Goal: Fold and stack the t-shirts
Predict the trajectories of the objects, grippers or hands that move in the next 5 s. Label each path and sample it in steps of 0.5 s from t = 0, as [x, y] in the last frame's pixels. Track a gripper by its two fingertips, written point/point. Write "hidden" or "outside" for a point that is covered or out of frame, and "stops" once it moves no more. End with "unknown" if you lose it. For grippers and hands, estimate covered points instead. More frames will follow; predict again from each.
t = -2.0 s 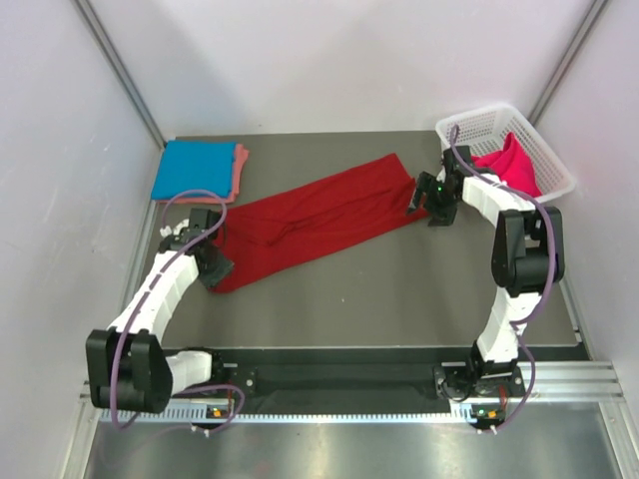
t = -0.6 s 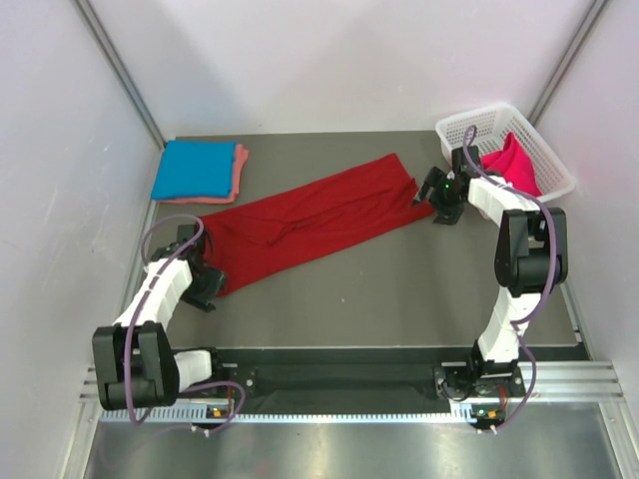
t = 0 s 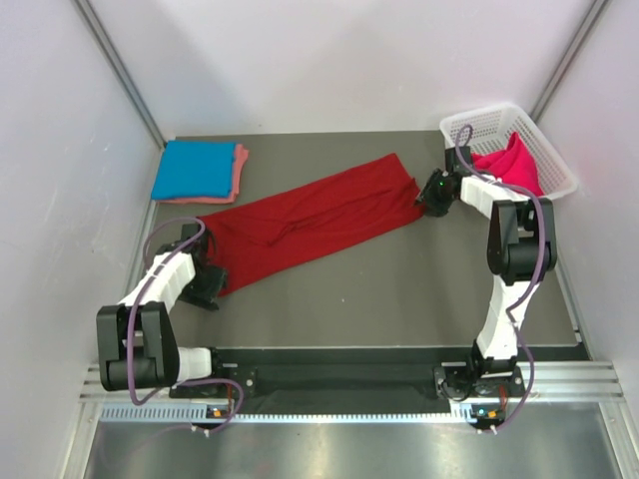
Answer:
dark red t-shirt: [312, 222] [313, 224] [320, 240] [326, 252] [326, 252] [326, 252] [326, 252] [326, 253] [333, 257] [364, 271] [365, 271]
robot's left gripper: [216, 308]/[223, 289] [213, 302]/[221, 287] [204, 273]/[214, 260] [205, 253]/[218, 241] [213, 237]/[227, 225] [231, 245]/[243, 235] [237, 247]/[249, 238] [238, 247]/[249, 238] [234, 249]/[245, 240] [220, 259]/[233, 247] [228, 277]/[239, 261]
robot's right gripper: [416, 205]/[425, 212] [427, 226]/[428, 226] [434, 277]/[435, 277] [419, 311]/[434, 317] [378, 206]/[400, 205] [394, 211]/[413, 212] [422, 221]/[439, 220] [431, 229]/[439, 229] [443, 245]/[443, 245] [484, 278]/[485, 278] [428, 200]/[454, 201]

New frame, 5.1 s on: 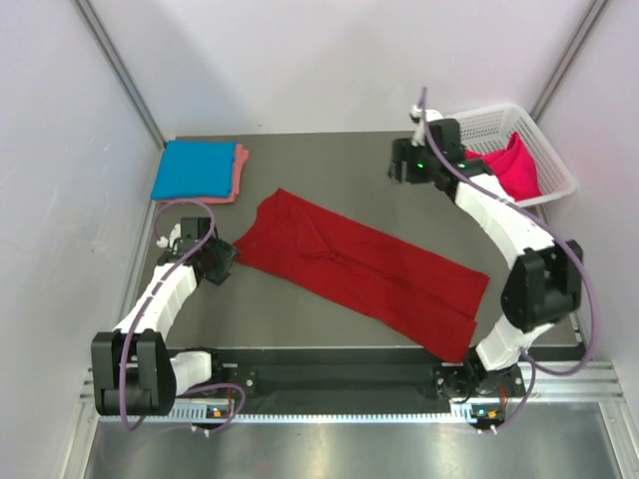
dark red t-shirt: [365, 271] [365, 271] [365, 271] [365, 271] [366, 266] [366, 255] [363, 244] stops
robot's left gripper: [228, 272]/[238, 256] [228, 274]/[235, 260] [232, 266]/[238, 252] [232, 263]/[237, 251] [236, 248]/[236, 248] [252, 197]/[252, 197] [282, 153]/[283, 152] [255, 178]/[267, 171] [319, 270]/[334, 266] [337, 313]/[350, 309] [343, 332]/[354, 328]
robot's right gripper: [391, 174]/[415, 171] [316, 170]/[330, 165] [298, 190]/[307, 187] [295, 206]/[301, 205] [301, 203]/[301, 203] [328, 173]/[328, 173] [368, 159]/[370, 160] [383, 174]/[403, 179] [413, 251]/[436, 256] [432, 282]/[455, 291] [432, 287]/[451, 296]

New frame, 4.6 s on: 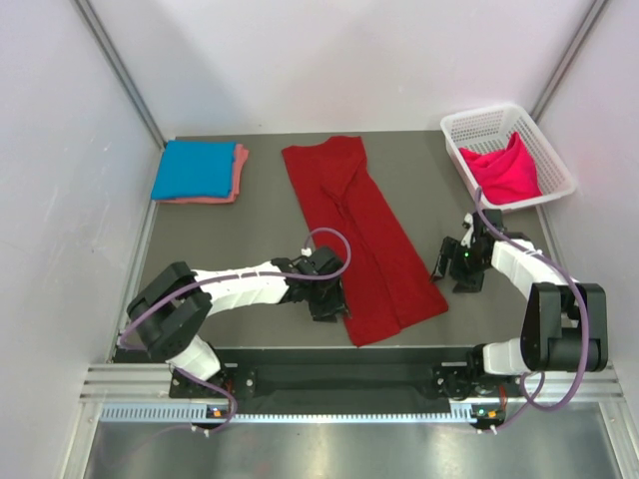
dark red t-shirt: [362, 243] [362, 243] [362, 243] [358, 243] [348, 253] [344, 259] stops
robot's left gripper: [337, 319]/[350, 315] [345, 338]/[357, 334] [350, 351]/[356, 347] [351, 346]/[351, 346] [307, 358]/[307, 358] [279, 374]/[292, 369] [295, 320]/[306, 316] [300, 274]/[308, 270] [294, 274]/[301, 270] stops
robot's right gripper: [432, 281]/[454, 290] [432, 288]/[451, 296] [436, 291]/[450, 298] [434, 303]/[434, 303] [408, 327]/[408, 327] [380, 335]/[394, 337] [353, 247]/[370, 245] [326, 189]/[344, 188] [313, 198]/[327, 197] [320, 198]/[322, 198] [339, 206]/[340, 206]

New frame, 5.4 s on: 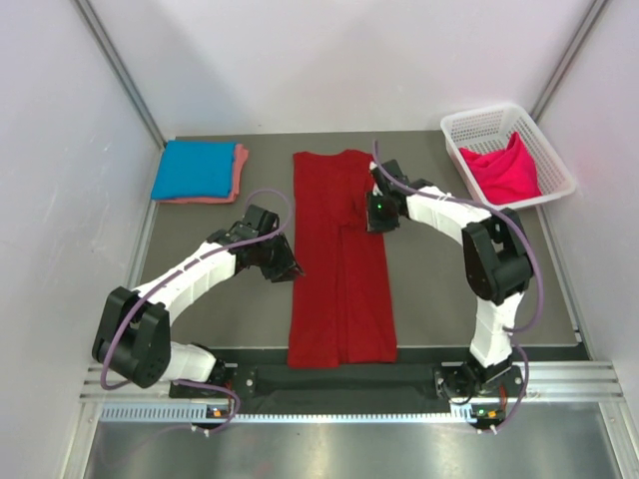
robot's left gripper: [296, 277]/[302, 273] [298, 276]/[304, 272] [298, 277]/[305, 274] [299, 276]/[305, 273] [301, 276]/[307, 273] [301, 267]/[307, 264] [302, 268]/[308, 265] [302, 267]/[308, 264] [298, 275]/[306, 271] [330, 300]/[339, 299] [339, 335]/[345, 336]
robot's right gripper: [368, 230]/[374, 230] [364, 203]/[379, 203] [337, 206]/[337, 206] [356, 210]/[357, 210] [380, 195]/[382, 195] [373, 177]/[385, 178] [377, 181]/[388, 185] [377, 179]/[379, 180] [375, 173]/[376, 173] [372, 177]/[384, 182] [405, 217]/[421, 220]

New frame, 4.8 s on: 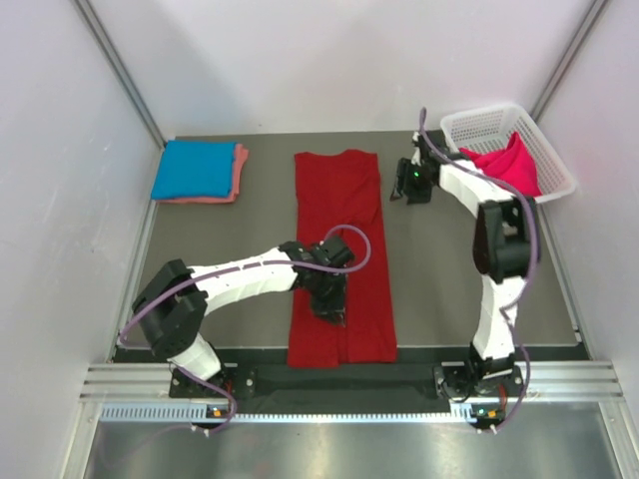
robot's left gripper: [337, 323]/[343, 323] [332, 349]/[342, 350] [324, 356]/[332, 357] [328, 360]/[335, 360] [330, 359]/[338, 359] [334, 359]/[334, 359] [347, 355]/[347, 355] [344, 359]/[348, 360] [332, 302]/[347, 304] [333, 282]/[338, 282] [333, 279]/[337, 279]
robot's right gripper: [393, 199]/[408, 202] [410, 255]/[426, 258] [411, 266]/[428, 269] [411, 272]/[427, 275] [411, 276]/[427, 279] [410, 277]/[426, 280] [409, 278]/[425, 281] [408, 280]/[424, 283] [391, 230]/[405, 234] [366, 232]/[380, 236] [377, 257]/[392, 260]

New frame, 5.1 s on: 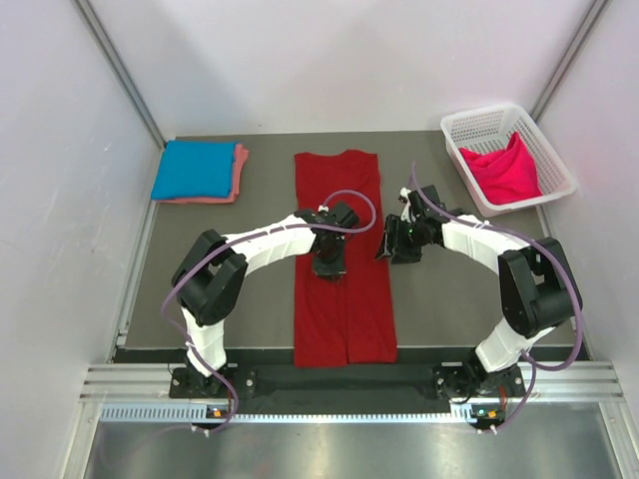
robot's left gripper: [332, 281]/[336, 281] [332, 286]/[337, 286] [335, 288]/[335, 288] [343, 287]/[343, 287] [341, 287]/[347, 287] [309, 280]/[320, 280] [274, 322]/[289, 319] [278, 333]/[292, 330] [279, 334]/[293, 332] [283, 344]/[297, 341] [288, 355]/[301, 350]
robot's right gripper: [377, 257]/[392, 261] [378, 262]/[393, 266] [379, 263]/[394, 266] [380, 266]/[395, 270] [377, 274]/[393, 277] [342, 318]/[360, 316] [346, 272]/[363, 274] [364, 202]/[378, 208] [364, 183]/[375, 188] [384, 235]/[399, 238] [387, 329]/[400, 330]

